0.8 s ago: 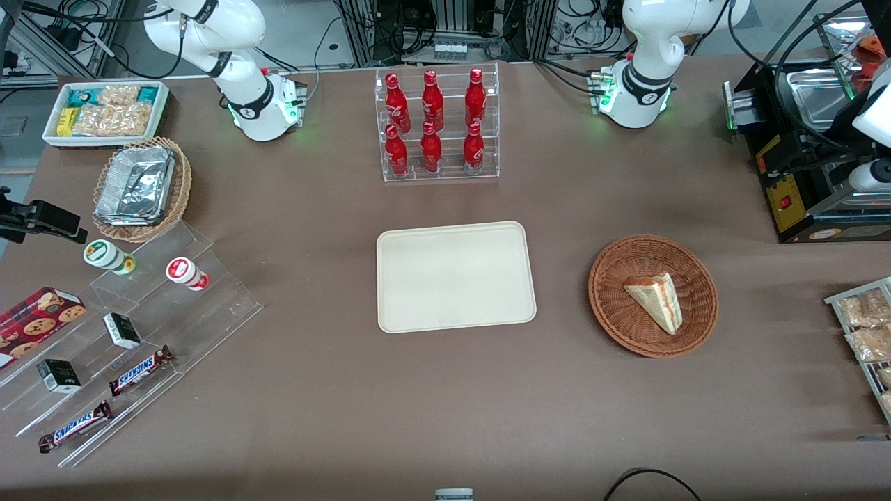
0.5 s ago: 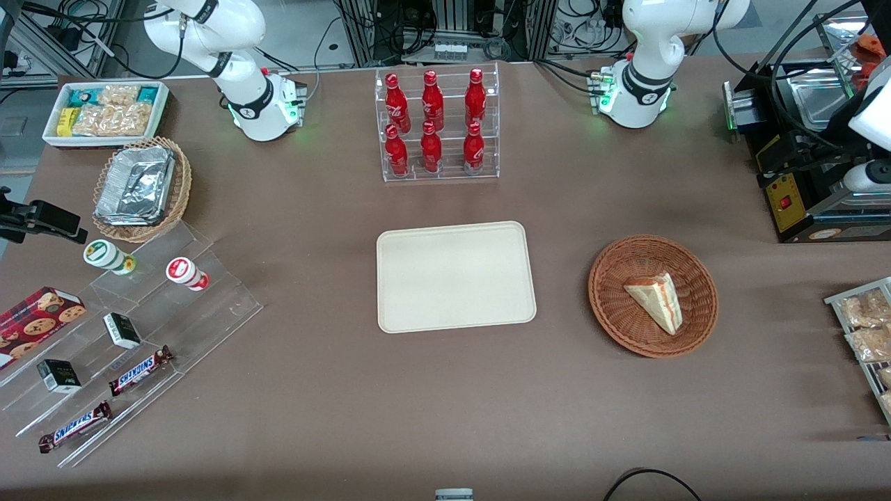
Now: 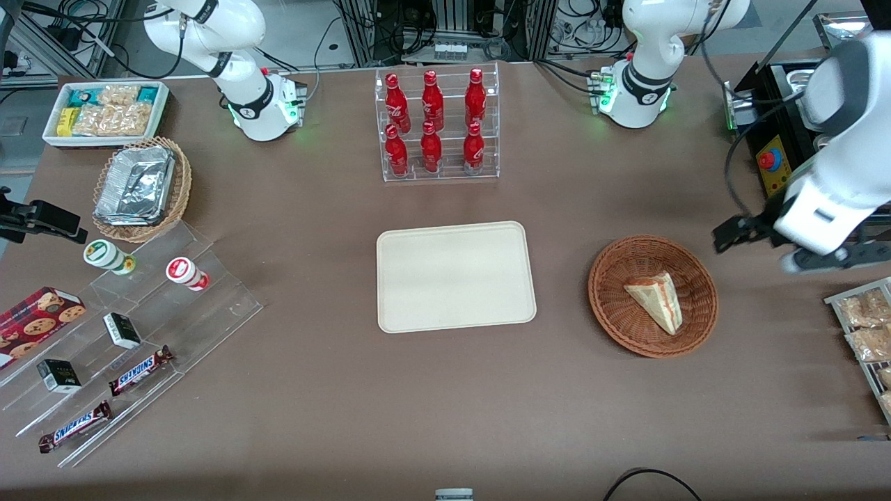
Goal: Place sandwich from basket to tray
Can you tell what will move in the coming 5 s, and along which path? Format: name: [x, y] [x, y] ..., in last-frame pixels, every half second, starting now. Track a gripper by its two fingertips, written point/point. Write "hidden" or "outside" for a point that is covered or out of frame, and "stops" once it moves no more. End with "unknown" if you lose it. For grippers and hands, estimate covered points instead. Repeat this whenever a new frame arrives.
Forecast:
triangular sandwich: [657, 301] [657, 301] [657, 301] [657, 302] [669, 307] [627, 297] [532, 295] [455, 292] [447, 288] stops
gripper: [718, 249]/[769, 242] [682, 284]/[715, 263] [656, 294]/[684, 272] [645, 299]/[670, 280] [664, 298]/[673, 291] [634, 278]/[641, 275] [502, 264]/[509, 262] [450, 274]/[456, 273] [442, 273]/[452, 272] [431, 268]/[471, 263] [556, 256]/[603, 233]

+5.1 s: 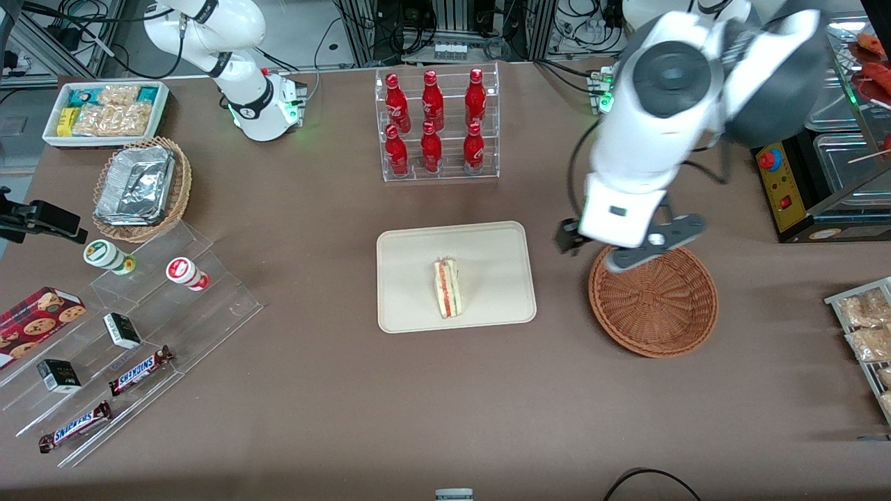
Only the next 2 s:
gripper: [573, 251]/[622, 228] [664, 223]/[719, 210] [733, 187]/[790, 183] [747, 189]/[804, 184] [755, 190]/[815, 186]

